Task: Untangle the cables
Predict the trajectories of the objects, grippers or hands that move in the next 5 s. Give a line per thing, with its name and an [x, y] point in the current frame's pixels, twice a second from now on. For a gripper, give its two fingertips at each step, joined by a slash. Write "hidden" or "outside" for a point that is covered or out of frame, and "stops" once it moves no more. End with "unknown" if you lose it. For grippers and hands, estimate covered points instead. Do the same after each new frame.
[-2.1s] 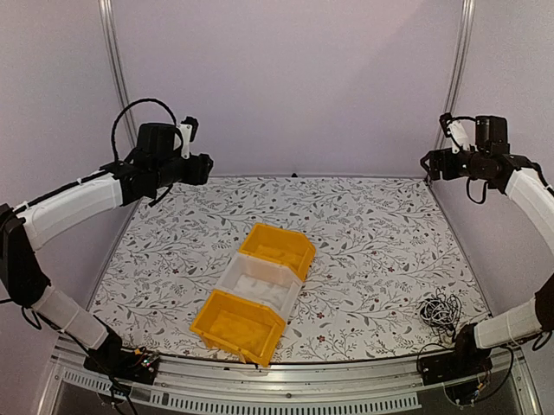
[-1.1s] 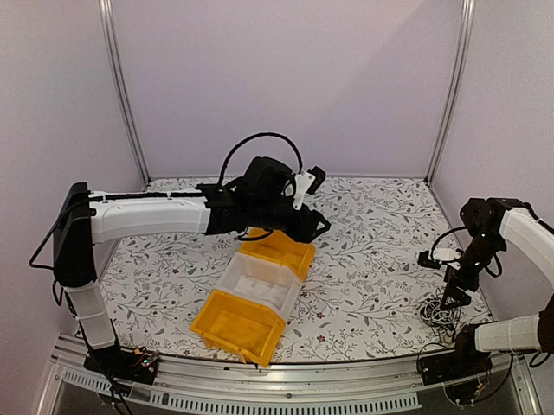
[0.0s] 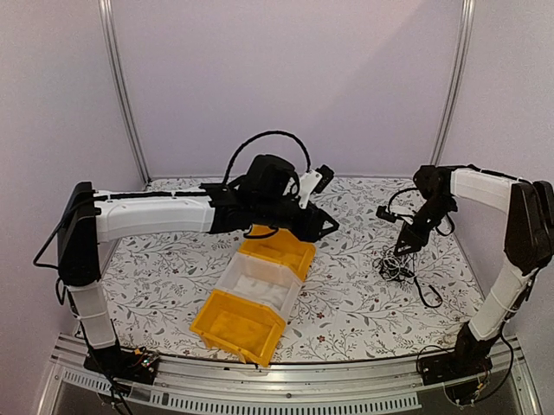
thin white cable: [395, 263] [395, 265] [395, 264] [395, 264] [394, 264] [393, 264] [389, 256] [385, 245] [380, 234] [376, 224] [376, 220]
robot's left gripper: [324, 218]/[338, 228] [338, 247]/[349, 257] [337, 243]/[349, 250] [335, 230]/[349, 235] [333, 222]/[346, 224] [283, 220]/[298, 217] [284, 216]/[299, 212] [306, 209]/[321, 209] [345, 186]/[356, 192] [353, 186]/[360, 188] [356, 175]/[365, 177]
robot's right gripper: [397, 255]/[400, 247] [397, 246]/[402, 231] [387, 235]/[391, 227] [390, 242]/[394, 235] [379, 222]/[384, 213] [364, 266]/[367, 258] [367, 264]/[367, 264] [347, 202]/[347, 201] [343, 184]/[344, 184] [341, 168]/[341, 168] [342, 161]/[342, 161]

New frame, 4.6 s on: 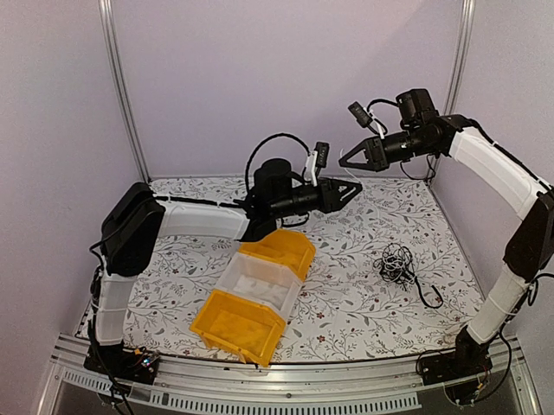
thin white cable: [376, 221] [376, 220] [378, 228] [373, 224] [321, 158] [232, 123] [261, 131] [258, 156] [253, 167] [261, 181] [262, 211]
robot's left gripper: [351, 185]/[359, 187] [360, 172]/[365, 173] [356, 183]/[357, 183] [350, 181]/[350, 181] [306, 129]/[307, 129] [247, 44]/[247, 44] [250, 84]/[251, 84] [257, 103]/[257, 103] [254, 101]/[254, 101] [261, 105]/[261, 105] [260, 165]/[260, 165]
robot's right gripper: [342, 163]/[342, 163] [343, 161]/[343, 161] [372, 220]/[382, 207] [374, 249]/[381, 241] [386, 253]/[388, 250] [389, 257]/[392, 254] [384, 253]/[396, 242] [382, 250]/[396, 239] [380, 251]/[395, 241] stops

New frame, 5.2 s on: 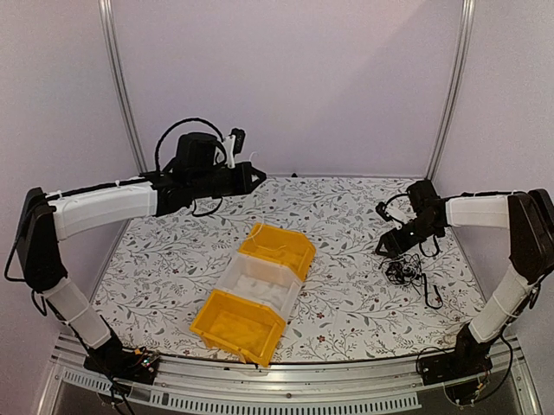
thin white cable: [260, 225] [275, 236] [280, 242] [268, 238] [272, 235] [283, 247] [283, 249] [282, 247] [281, 246] [275, 243] [274, 245]
robot's left gripper: [265, 178]/[265, 178] [304, 188]/[304, 188] [292, 202]/[292, 202] [271, 193]/[272, 193] [292, 194]/[292, 194] [304, 224]/[304, 224] [312, 213]/[313, 213] [297, 234]/[297, 234] [309, 202]/[310, 202] [301, 207]/[301, 207] [305, 210]/[305, 210]

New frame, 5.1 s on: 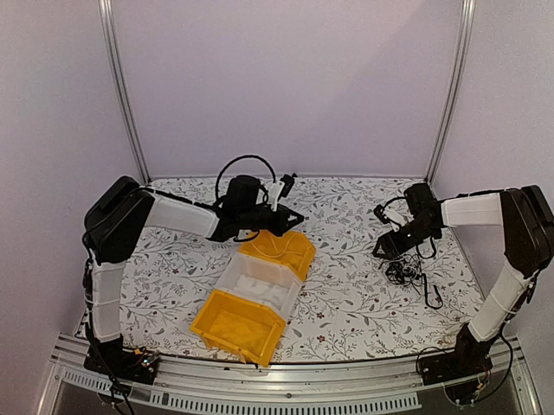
robot's left gripper: [301, 218]/[302, 218] [289, 221]/[289, 221] [283, 246]/[283, 246] [281, 255]/[281, 255] [281, 249]/[281, 249] [285, 253]/[285, 254] [283, 253]/[287, 258] [276, 237]/[287, 246] [267, 211]/[281, 218] [224, 237]/[248, 234] [226, 259]/[248, 253]
robot's right gripper: [375, 254]/[390, 246] [375, 256]/[389, 249] [375, 256]/[389, 249] [374, 256]/[388, 249] [374, 256]/[388, 249] [373, 258]/[387, 251] [373, 243]/[387, 237] [386, 213]/[400, 207] [364, 237]/[369, 227] [323, 256]/[326, 244] [316, 252]/[316, 252]

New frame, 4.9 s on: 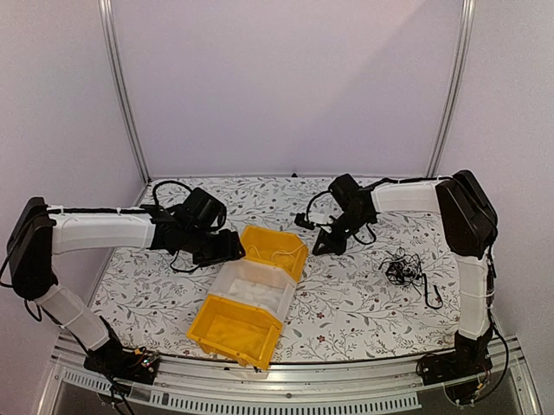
thin black cable: [403, 266] [403, 266] [403, 266] [403, 266] [403, 266] [403, 266] [403, 266] [403, 266] [404, 261] [408, 226] [410, 189]
thin white cable: [403, 268] [403, 268] [403, 268] [403, 268] [403, 268] [403, 268] [403, 268] [403, 268] [403, 267] [403, 263] [404, 255]
robot's left gripper: [222, 259]/[244, 254] [233, 261]/[253, 256] [234, 260]/[253, 255] [230, 241]/[249, 236] [234, 231]/[252, 227] [243, 206]/[261, 201] [261, 198]/[278, 195] [265, 199]/[282, 197] [265, 200]/[282, 199] [270, 198]/[286, 198] [324, 180]/[338, 189]
robot's right gripper: [315, 253]/[316, 252] [295, 239]/[295, 239] [283, 259]/[283, 259] [295, 262]/[299, 251] [314, 243]/[319, 227] [386, 224]/[392, 219] [416, 234]/[421, 230] [413, 253]/[418, 249] [411, 258]/[414, 256] [415, 228]/[415, 228] [424, 121]/[424, 121]

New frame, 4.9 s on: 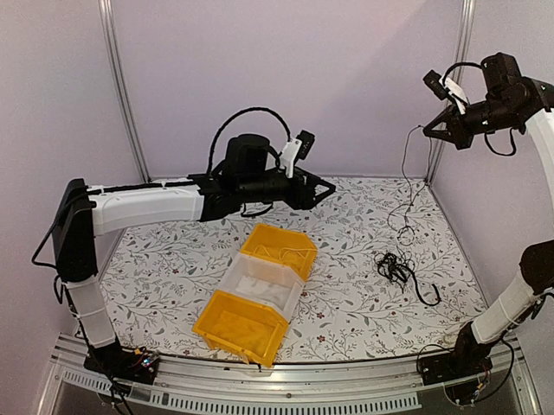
thin black cable: [410, 190] [409, 185] [408, 179] [415, 117] [408, 128] [393, 175] [394, 184] [396, 190] [396, 194] [395, 199] [395, 204]
thin white cable: [403, 255] [406, 253] [409, 250] [395, 194] [387, 205] [384, 242] [386, 248] [388, 251] [389, 254] [389, 256] [389, 258]
robot's left gripper: [319, 181]/[333, 189] [364, 172]/[377, 182] [394, 209]/[402, 216] [417, 260]/[418, 261] [384, 253]/[393, 261] [384, 154]/[403, 166] [392, 158]/[415, 170] [403, 164]/[404, 165] [396, 178]/[410, 190] [378, 132]/[405, 145] [399, 154]/[401, 155]
robot's right gripper: [424, 133]/[424, 133] [418, 99]/[418, 99] [408, 106]/[409, 106] [431, 40]/[431, 40] [427, 55]/[427, 55] [417, 113]/[417, 112] [414, 125]/[414, 124] [413, 130]/[413, 129] [412, 134]/[412, 134] [410, 142]/[410, 142] [408, 149]/[408, 149]

